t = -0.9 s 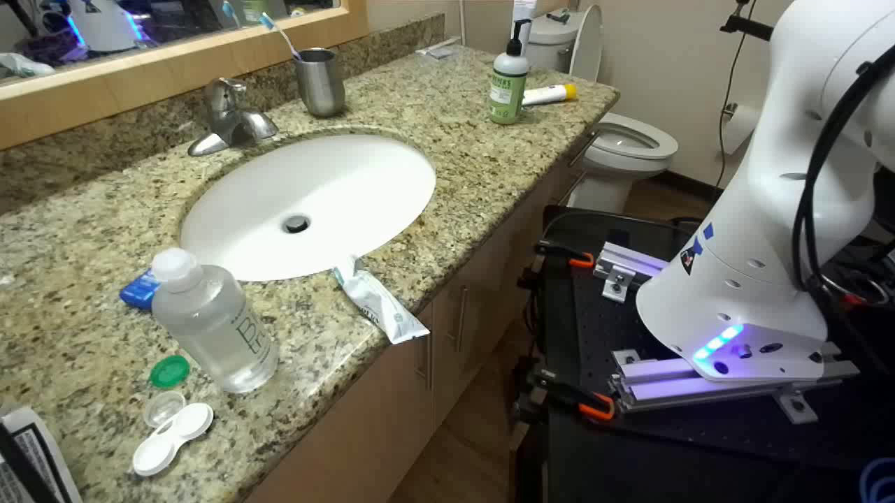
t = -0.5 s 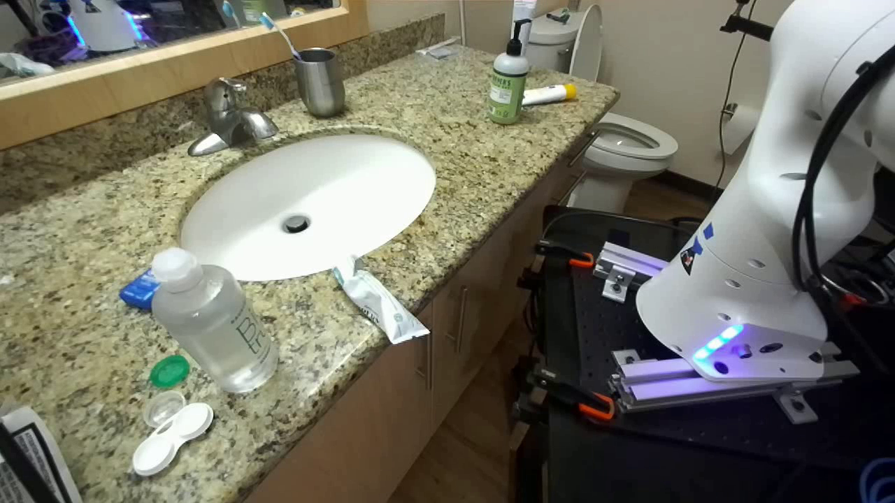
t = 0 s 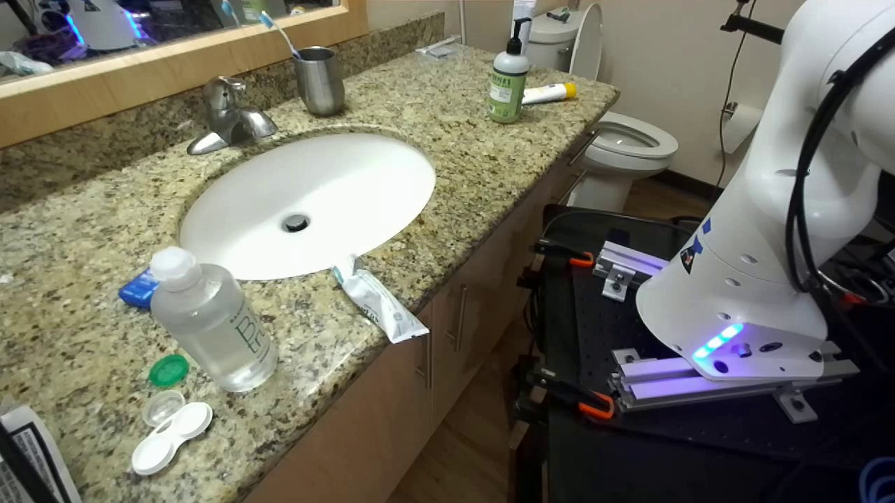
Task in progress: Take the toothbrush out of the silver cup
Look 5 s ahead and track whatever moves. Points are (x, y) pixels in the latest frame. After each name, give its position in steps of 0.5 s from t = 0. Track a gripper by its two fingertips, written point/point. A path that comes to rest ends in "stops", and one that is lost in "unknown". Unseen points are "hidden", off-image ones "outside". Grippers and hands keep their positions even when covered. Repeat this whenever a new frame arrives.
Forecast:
gripper: outside outside outside outside outside/(246, 4) (293, 1)/(246, 11) (304, 21)/(261, 33) (305, 25)/(263, 38) (302, 29)/(265, 40) (294, 35)/(279, 40) (293, 32)/(290, 33)

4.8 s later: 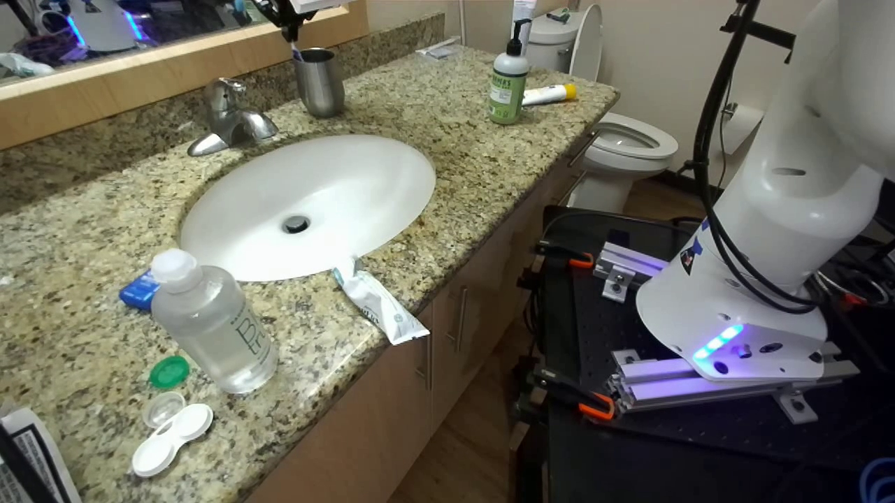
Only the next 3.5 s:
blue and white toothbrush: (299, 57) (303, 35) hidden hidden hidden (410, 52) (412, 56) (419, 70)
gripper: (290, 36)/(287, 37) (296, 13)/(293, 13) outside outside outside (422, 20)/(419, 19) (420, 35)/(417, 35) (426, 62)/(423, 61)

